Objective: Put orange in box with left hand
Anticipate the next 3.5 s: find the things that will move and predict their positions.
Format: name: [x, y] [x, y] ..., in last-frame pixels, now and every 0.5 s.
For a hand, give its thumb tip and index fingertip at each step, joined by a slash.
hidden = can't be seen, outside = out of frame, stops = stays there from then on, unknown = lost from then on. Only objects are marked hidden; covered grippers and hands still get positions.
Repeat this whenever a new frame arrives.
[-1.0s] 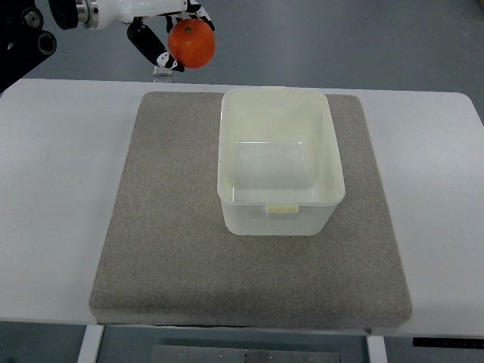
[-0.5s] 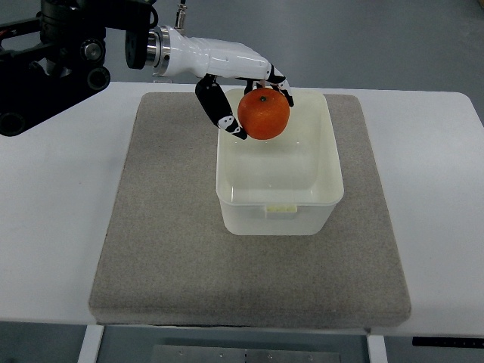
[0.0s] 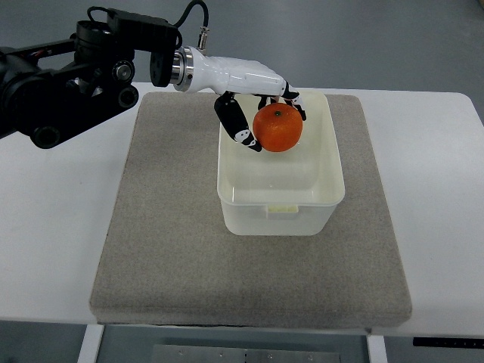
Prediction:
orange: [278, 127] [284, 141] [287, 152] [299, 159] [300, 160] [301, 162] stops
white and black robot hand: [259, 150]/[305, 119] [267, 162]/[310, 131] [269, 159]/[318, 122] [265, 148]/[318, 102] [247, 44]/[256, 14] outside [104, 9]/[126, 0] [102, 19]/[122, 0]

